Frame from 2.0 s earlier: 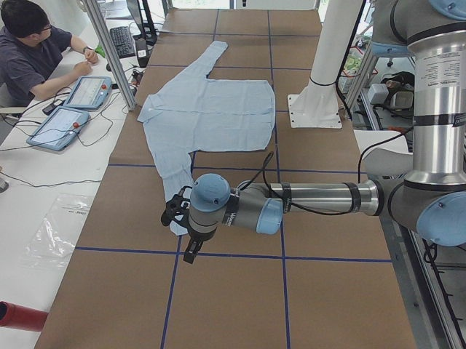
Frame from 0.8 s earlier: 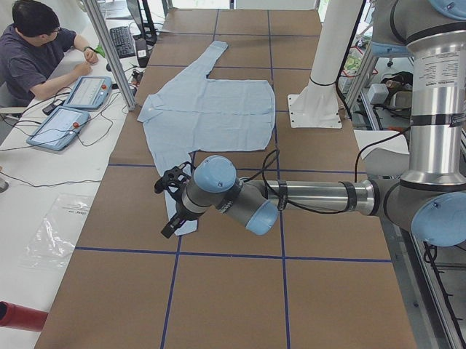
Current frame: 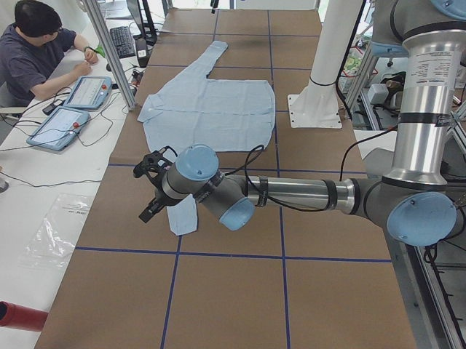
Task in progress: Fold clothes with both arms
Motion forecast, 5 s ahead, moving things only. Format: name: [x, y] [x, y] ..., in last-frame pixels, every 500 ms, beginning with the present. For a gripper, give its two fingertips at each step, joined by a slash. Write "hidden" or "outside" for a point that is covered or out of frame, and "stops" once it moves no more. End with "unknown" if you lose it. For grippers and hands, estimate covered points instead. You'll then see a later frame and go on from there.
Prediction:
robot's left gripper: [146, 216]/[166, 197] [147, 215]/[167, 195] [147, 214]/[168, 195] [149, 215]/[169, 196] [154, 213]/[174, 194] [156, 214]/[177, 195] stops
robot's right gripper: [213, 12]/[212, 5] [212, 32]/[213, 27] [219, 42]/[221, 37] [224, 45]/[226, 40] [224, 46]/[226, 42] [224, 46]/[225, 45] [216, 43]/[216, 42] [195, 45]/[195, 45] [186, 70]/[186, 70] [184, 93]/[184, 93] [191, 105]/[191, 104]

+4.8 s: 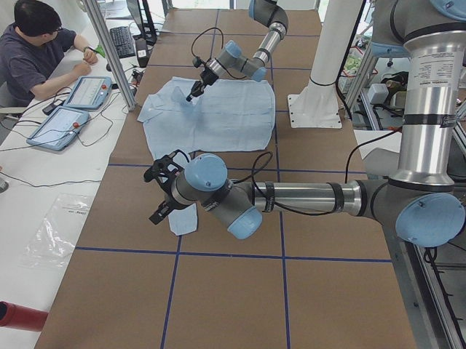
robot's left gripper: [156, 216]/[176, 197] [156, 217]/[176, 197] [155, 217]/[175, 197] [158, 219]/[177, 200] [168, 229]/[180, 206] [180, 234]/[186, 215] [188, 225]/[191, 211] [192, 226]/[195, 213] [192, 230]/[195, 216] stops
robot's right gripper: [187, 100]/[187, 100] [194, 109]/[193, 105] [183, 98]/[185, 89] [177, 67]/[178, 58] [182, 34]/[181, 27] [187, 24]/[185, 17] [188, 24]/[187, 17] [190, 24]/[189, 17] stops

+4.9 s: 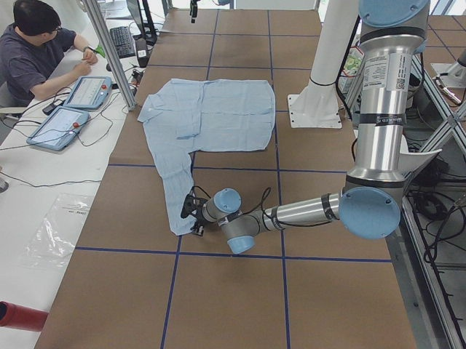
light blue long-sleeved shirt: [202, 128] [202, 128] [202, 127] [203, 125] [204, 122] [205, 120] [207, 117] stops
robot's left gripper: [193, 229]/[196, 217] [193, 229]/[196, 218] [194, 222]/[195, 222] [189, 198]/[189, 198] [173, 150]/[173, 149] [174, 106]/[174, 106] [188, 84]/[188, 84] [212, 85]/[212, 83] [216, 91]/[219, 79] [208, 83]/[214, 69] [203, 93]/[214, 80]
robot's right gripper: [193, 24]/[192, 17] [193, 24]/[192, 17] [193, 24]/[192, 17] [193, 24]/[192, 17] [194, 24]/[192, 17] [194, 24]/[193, 17] [195, 24]/[194, 18] [195, 25]/[194, 18] [196, 25]/[195, 18] [197, 25]/[198, 19] [202, 29]/[204, 23]

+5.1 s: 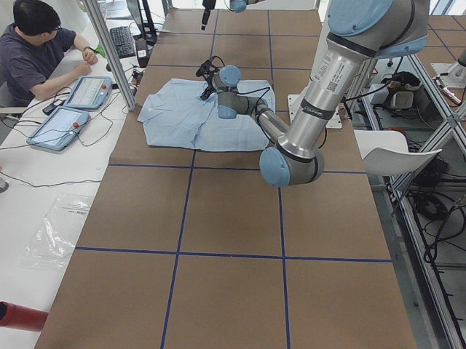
robot's left gripper: [203, 95]/[214, 82] [205, 126]/[214, 112] [223, 142]/[229, 127] [248, 143]/[251, 129] [265, 145]/[266, 133] [264, 149]/[264, 138] [259, 150]/[260, 140] [260, 150]/[260, 141] [260, 150]/[260, 143] [260, 149]/[260, 145] [259, 145]/[259, 145]
robot's right gripper: [203, 30]/[205, 25] [216, 50]/[217, 44] [237, 57]/[237, 51] [250, 62]/[251, 56] [252, 63]/[254, 57] stops

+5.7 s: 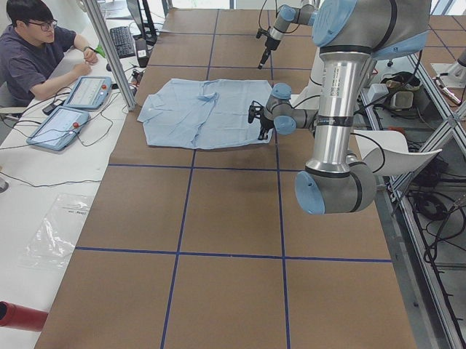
robot's left gripper: [260, 140]/[260, 140] [259, 137]/[259, 137] [259, 136]/[259, 136] [258, 136]/[258, 136] [258, 136]/[258, 136] [257, 135]/[257, 135] [258, 130]/[258, 130] [269, 110]/[269, 110] [271, 97]/[271, 97] [245, 98]/[245, 98] [213, 101]/[213, 100]
robot's right gripper: [259, 69]/[260, 65] [259, 78]/[260, 75] [260, 82]/[261, 77] [262, 83]/[263, 79] [264, 83]/[265, 80] [265, 82]/[265, 82] [266, 75]/[266, 75] [279, 51]/[279, 51] [282, 41]/[282, 41] [263, 33]/[263, 33] [237, 41]/[237, 41]

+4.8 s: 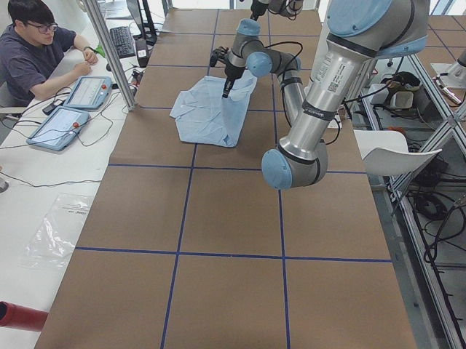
light blue long-sleeved shirt: [213, 111] [212, 111] [211, 112] [210, 112] [210, 112] [210, 112] [210, 112] [210, 113] [208, 114] [202, 120] [195, 127]
robot's left gripper: [228, 97]/[228, 97] [195, 107]/[196, 107] [179, 126]/[179, 126] [177, 135]/[177, 134] [186, 138]/[192, 130] [204, 146]/[212, 133] [216, 147]/[223, 134] [225, 144]/[226, 141] [220, 145]/[220, 145] [185, 161]/[185, 161] [154, 159]/[154, 159]
robot's right gripper: [249, 34]/[249, 34] [223, 50]/[223, 50] [211, 65]/[211, 65] [209, 72]/[209, 72] [208, 72]/[212, 65] [209, 70]/[214, 61] [210, 70]/[215, 62] [210, 71]/[215, 62] [211, 72]/[216, 64] [215, 75]/[219, 67] [217, 78]/[222, 70]

